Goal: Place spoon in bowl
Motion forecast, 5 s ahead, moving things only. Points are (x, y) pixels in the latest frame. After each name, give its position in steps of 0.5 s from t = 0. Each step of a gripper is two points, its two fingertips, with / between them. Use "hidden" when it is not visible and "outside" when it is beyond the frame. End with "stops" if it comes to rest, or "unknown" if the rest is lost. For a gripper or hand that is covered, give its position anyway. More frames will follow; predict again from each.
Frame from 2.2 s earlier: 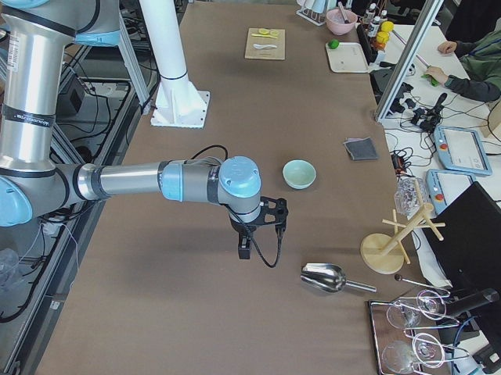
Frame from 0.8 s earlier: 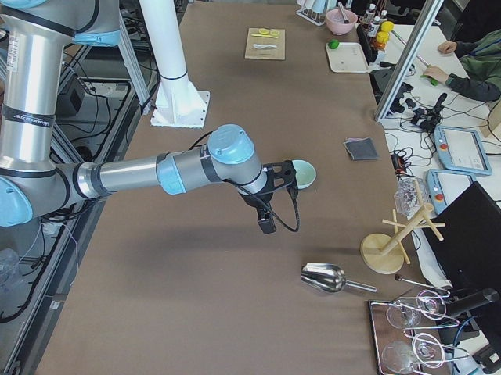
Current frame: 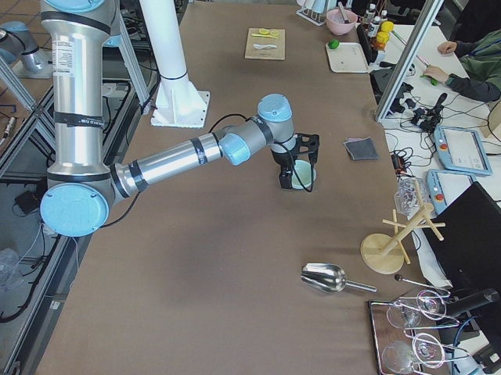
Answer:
mint green bowl: (299, 174) (299, 174) (299, 174) (299, 174) (299, 174) (299, 174) (297, 169) (287, 144) (276, 119) (271, 105) hidden
robot's left gripper: outside outside outside outside outside outside outside outside outside outside/(290, 2) (280, 16)/(279, 20)
robot's right gripper: (292, 166)/(290, 188) (299, 170)/(296, 188) (301, 165)/(298, 184) (301, 155)/(300, 175) (299, 162)/(296, 180) (300, 175)/(297, 192) (298, 177)/(295, 187) (295, 147)/(294, 148) (275, 113)/(274, 114) (275, 102)/(271, 110) (300, 99)/(296, 115)

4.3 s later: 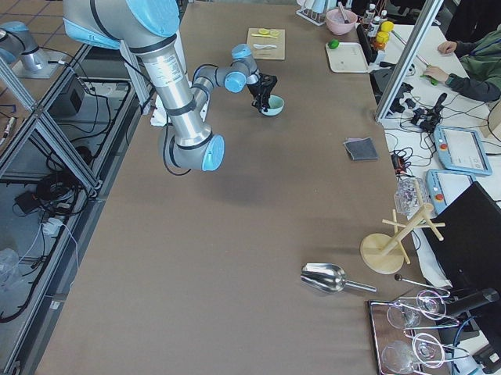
white spoon: (265, 47) (265, 47) (265, 47) (265, 47) (265, 47) (265, 47) (272, 60) (276, 75) (276, 93) (276, 102) (276, 102)
robot's left gripper: outside (287, 7)/(285, 11) (274, 24)/(274, 29) (269, 35)/(270, 41) (268, 45)/(268, 49) (269, 48)/(269, 50) (276, 53)/(276, 54) (281, 80)/(282, 81) (278, 92)/(279, 93) (273, 77)/(277, 81) (279, 35)/(278, 42)
robot's right gripper: (269, 109)/(267, 112) (290, 95)/(284, 108) (307, 118)/(307, 137) (305, 169)/(309, 194) (296, 200)/(300, 227) (294, 203)/(298, 230) (291, 205)/(295, 233) (286, 209)/(289, 237) (283, 211)/(286, 239) (281, 214)/(282, 243) (274, 221)/(274, 249)

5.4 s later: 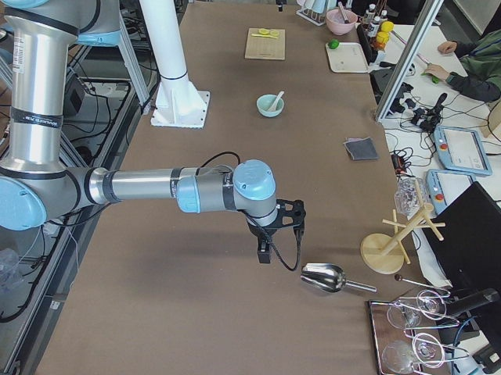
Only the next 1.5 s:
robot's left gripper: (282, 8)/(278, 15) outside outside outside
robot's right gripper: (269, 229)/(268, 257) (267, 234)/(266, 263) (264, 236)/(262, 264) (262, 237)/(259, 265)

